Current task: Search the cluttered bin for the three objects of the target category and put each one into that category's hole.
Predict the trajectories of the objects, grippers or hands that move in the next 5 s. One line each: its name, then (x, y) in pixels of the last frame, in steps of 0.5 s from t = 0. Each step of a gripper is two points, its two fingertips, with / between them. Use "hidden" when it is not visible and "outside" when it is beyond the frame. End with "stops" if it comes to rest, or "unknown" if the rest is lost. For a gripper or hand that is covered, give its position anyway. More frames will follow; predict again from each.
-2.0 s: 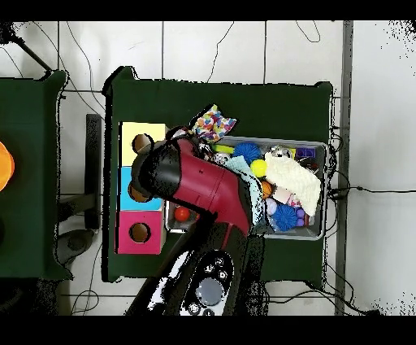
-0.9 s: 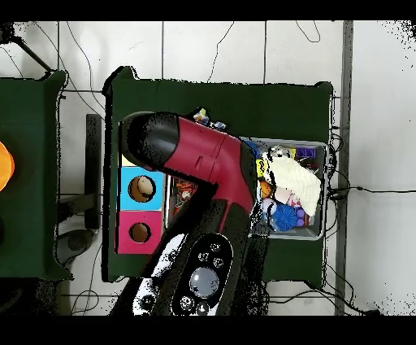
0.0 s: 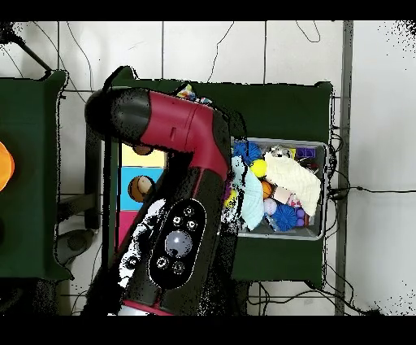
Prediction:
multicolored polka-dot cloth: (192, 105) (181, 102) (178, 100) (175, 101) (170, 102) (167, 107) (170, 111) (173, 117) (170, 125) (163, 130) (155, 132)
gripper: (174, 120)/(174, 120) (162, 115)/(162, 115) (159, 113)/(159, 113) (159, 113)/(159, 113) (155, 115)/(155, 115) (149, 121)/(149, 121) (155, 124)/(155, 124) (159, 129)/(159, 129) (156, 138)/(156, 138) (147, 142)/(147, 142) (139, 145)/(139, 145)

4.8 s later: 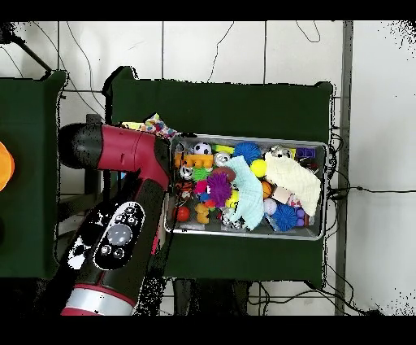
multicolored polka-dot cloth: (157, 131) (153, 133) (151, 133) (149, 134) (146, 138) (141, 141) stops
gripper: (139, 145)/(139, 145) (140, 147)/(140, 147) (141, 147)/(141, 147) (143, 147)/(143, 147) (147, 147)/(147, 147) (148, 150)/(148, 150) (149, 150)/(149, 150) (148, 149)/(148, 149) (145, 142)/(151, 149) stops

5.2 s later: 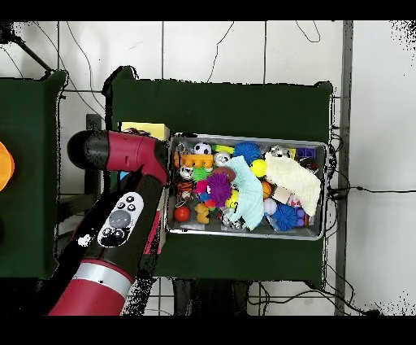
gripper: (146, 142)/(152, 149) (147, 142)/(153, 149) (147, 142)/(153, 150) (147, 142)/(152, 150) (144, 142)/(151, 151) (143, 142)/(149, 151) (142, 142)/(148, 151) (141, 142)/(147, 151) (140, 142)/(146, 151) (140, 144)/(140, 144) (135, 131)/(135, 131)

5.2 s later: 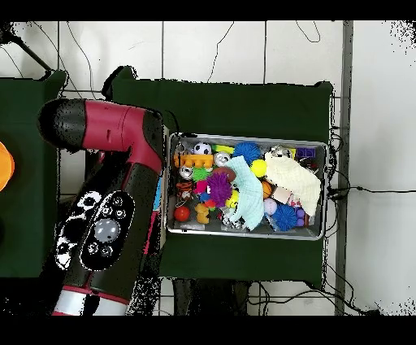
gripper: (135, 126)/(135, 126) (131, 117)/(131, 117) (136, 103)/(136, 103) (151, 100)/(151, 100) (155, 97)/(155, 97) (158, 92)/(158, 92) (161, 93)/(161, 93) (165, 96)/(165, 96) (170, 108)/(170, 108) (173, 116)/(173, 116) (164, 118)/(164, 118)

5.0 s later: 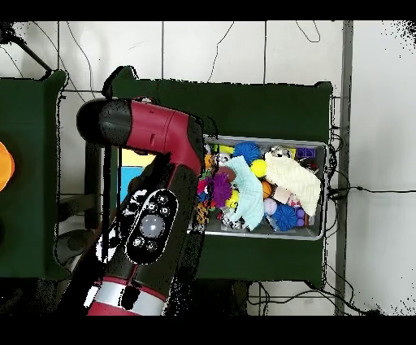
gripper: (165, 117)/(165, 117) (159, 121)/(159, 121) (160, 123)/(160, 123) (162, 127)/(162, 127) (161, 133)/(161, 133) (153, 134)/(153, 134) (152, 137)/(152, 137) (153, 137)/(153, 137) (153, 137)/(153, 137) (151, 138)/(151, 138) (158, 131)/(158, 131)

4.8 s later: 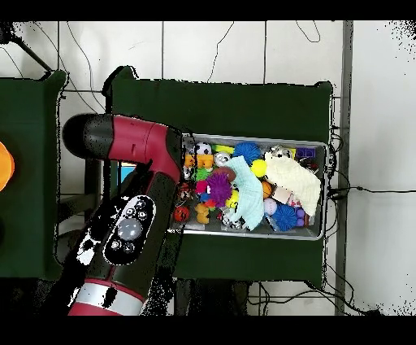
gripper: (152, 137)/(152, 137) (162, 125)/(162, 125) (166, 107)/(166, 107) (188, 97)/(188, 97) (195, 96)/(195, 96) (197, 96)/(197, 96) (208, 95)/(208, 95) (230, 98)/(230, 98) (257, 104)/(257, 104) (286, 113)/(286, 113) (309, 104)/(309, 104)

